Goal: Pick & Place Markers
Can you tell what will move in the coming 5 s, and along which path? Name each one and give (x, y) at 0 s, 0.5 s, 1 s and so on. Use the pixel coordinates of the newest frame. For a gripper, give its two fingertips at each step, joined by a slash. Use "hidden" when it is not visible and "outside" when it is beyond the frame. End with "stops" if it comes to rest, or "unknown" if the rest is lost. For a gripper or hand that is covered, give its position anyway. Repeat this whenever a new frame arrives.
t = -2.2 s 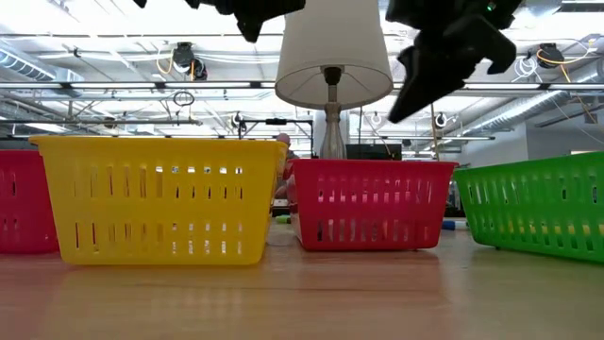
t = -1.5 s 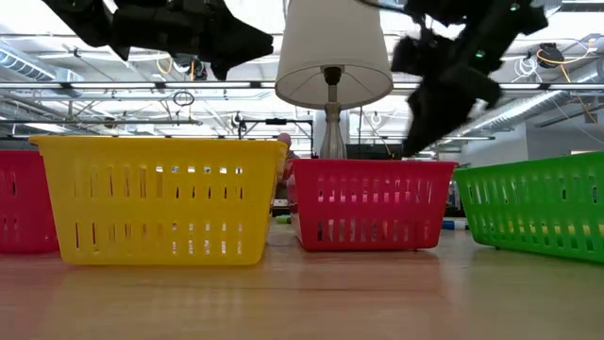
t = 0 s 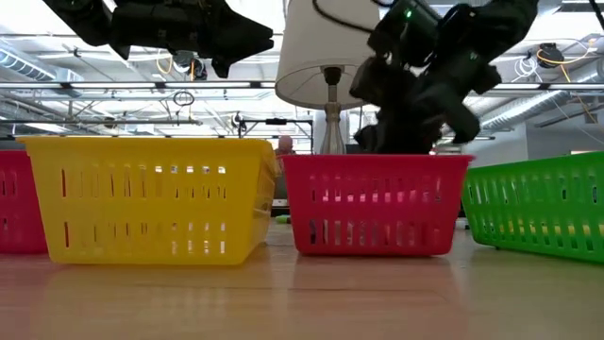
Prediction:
red plastic basket: (375, 204) (394, 203) (394, 203) (381, 203) (327, 203) stops
yellow plastic basket: (151, 199) (151, 199) (151, 199) (140, 199) (96, 199) stops
green plastic basket: (559, 206) (559, 206) (559, 206) (566, 205) (540, 205) stops
blue-capped marker: (477, 225) hidden hidden hidden hidden hidden hidden hidden hidden (386, 116) (377, 67)
robot's left gripper: (273, 42)/(272, 33) (273, 42)/(272, 32) (273, 42)/(272, 32) (273, 41)/(271, 31) (273, 41)/(271, 31) (265, 54)/(263, 46) (248, 74)/(249, 68) (248, 76)/(248, 70) (248, 76)/(248, 69) (265, 87)/(267, 81) (296, 49)/(296, 44)
robot's right gripper: (367, 184)/(367, 184) (392, 141)/(392, 141) outside outside outside (512, 185)/(508, 181) (493, 196)/(487, 193) (501, 225)/(497, 222) (500, 226)/(499, 225) (429, 156)/(429, 156) (379, 65)/(379, 66)

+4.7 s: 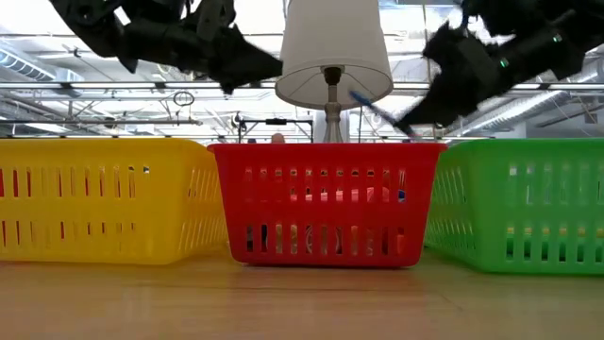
blue-capped marker: (386, 116) (371, 35) (369, 33) (368, 32) (366, 30) (366, 30) (365, 31) (367, 26) (364, 21) (306, 23) (213, 47)
robot's left gripper: (282, 71)/(282, 64) (297, 35)/(297, 28) (333, 13)/(334, 1) (349, 8)/outside (358, 19)/(362, 1) (359, 15)/outside (379, 18)/(383, 4) (369, 10)/outside (370, 6)/outside outside (209, 59)/(212, 52)
robot's right gripper: (401, 120)/(401, 120) (378, 42)/(378, 43) (373, 35)/(372, 36) (369, 29)/(369, 30) (365, 26)/(365, 27) (365, 26)/(365, 27) (365, 26)/(365, 27) (368, 16)/(367, 17) (368, 16)/(367, 18) (367, 48)/(367, 52) (389, 21)/(393, 26)

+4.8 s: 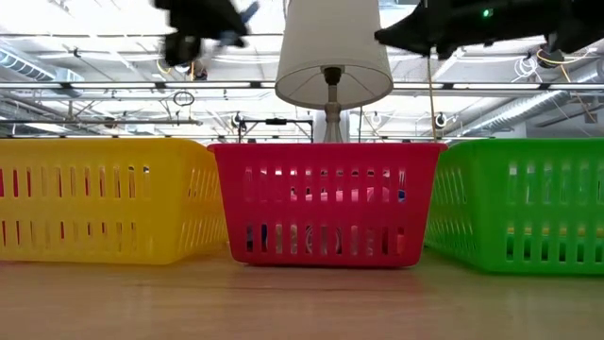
blue-capped marker: (231, 33) (175, 76) (138, 113) (90, 239) stops
robot's left gripper: (245, 42)/(246, 36) (197, 91)/(203, 85) (171, 122)/(184, 110) (212, 90)/(220, 75) (287, 30)/(290, 24) (270, 43)/(269, 37) (262, 37)/(260, 31) (263, 41)/(261, 35) (263, 41)/(261, 35) (263, 45)/(262, 39) (265, 56)/(264, 47)
robot's right gripper: (377, 36)/(381, 39) (407, 7)/(411, 13) (408, 7)/(411, 12) (407, 13)/(411, 18) (365, 67)/(367, 68) (369, 157)/(369, 157) (388, 216)/(387, 213) (400, 224)/(399, 223) (401, 219)/(401, 218) (364, 143)/(364, 143) (328, 88)/(329, 88)

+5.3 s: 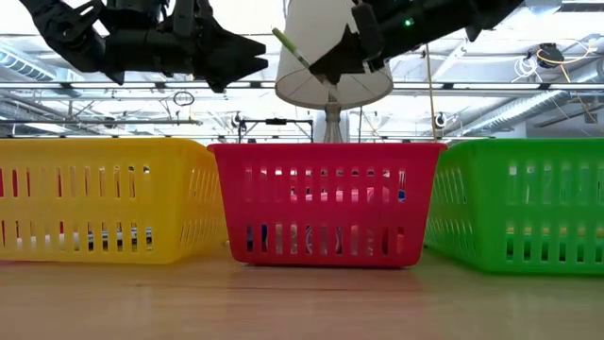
green-capped marker: (307, 64) (300, 54) (298, 53) (299, 58) (295, 70) (284, 88) (215, 64) (163, 73) (136, 140) (105, 220) (97, 238)
robot's left gripper: (268, 61)/(265, 48) (292, 48)/(291, 35) (306, 51)/(306, 40) (305, 44)/(305, 41) (305, 55)/(305, 53) (299, 76)/(299, 74) (250, 72)/(250, 66) (170, 71)/(170, 63) (175, 115)/(176, 109) (163, 110)/(162, 98) (199, 93)/(196, 81)
robot's right gripper: (320, 71)/(321, 71) (312, 62)/(313, 63) (313, 62)/(313, 63) (314, 64)/(314, 65) (326, 93)/(327, 93) (356, 98)/(360, 98) (368, 97)/(372, 97) stops

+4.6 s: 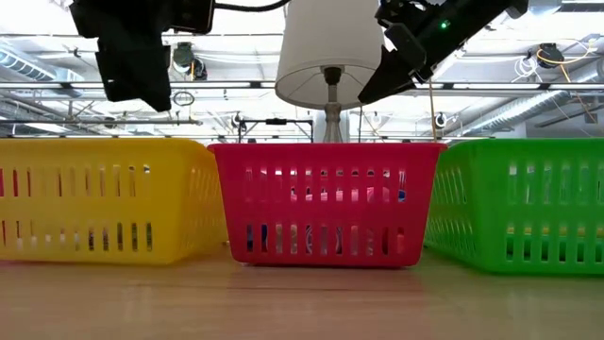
robot's left gripper: (165, 107)/(164, 95) (218, 85)/(215, 77) (236, 76)/(234, 71) (230, 29)/(227, 23) (231, 25)/(228, 18) (231, 30)/(229, 24) stops
robot's right gripper: (366, 94)/(370, 95) (364, 93)/(369, 93) (364, 93)/(368, 93) (352, 152)/(354, 152) (365, 204)/(365, 201) (375, 215)/(375, 212) (381, 215)/(381, 212) (372, 208)/(370, 204) (377, 214)/(375, 210) stops

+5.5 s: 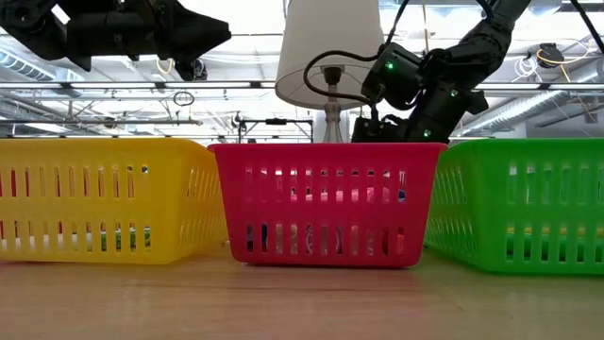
dark brown marker: hidden hidden hidden hidden hidden hidden hidden (308, 85) (304, 57) (300, 35) (300, 33)
robot's left gripper: (231, 33)/(229, 26) (230, 13)/(227, 6) (231, 22)/(229, 16) (231, 25)/(229, 19) (232, 28)/(230, 22) (232, 28)/(230, 22) (232, 28)/(230, 22) (232, 30)/(230, 24) (244, 67)/(243, 57) (274, 51)/(272, 38) (316, 40)/(315, 26)
robot's right gripper: (375, 213)/(374, 210) (365, 183)/(364, 183) (355, 185)/(354, 182) (363, 207)/(362, 205) (371, 213)/(369, 210) (377, 221)/(376, 219) (377, 221)/(377, 220) (351, 137)/(351, 137) (328, 63)/(328, 63) (325, 54)/(325, 54) (325, 53)/(325, 54)

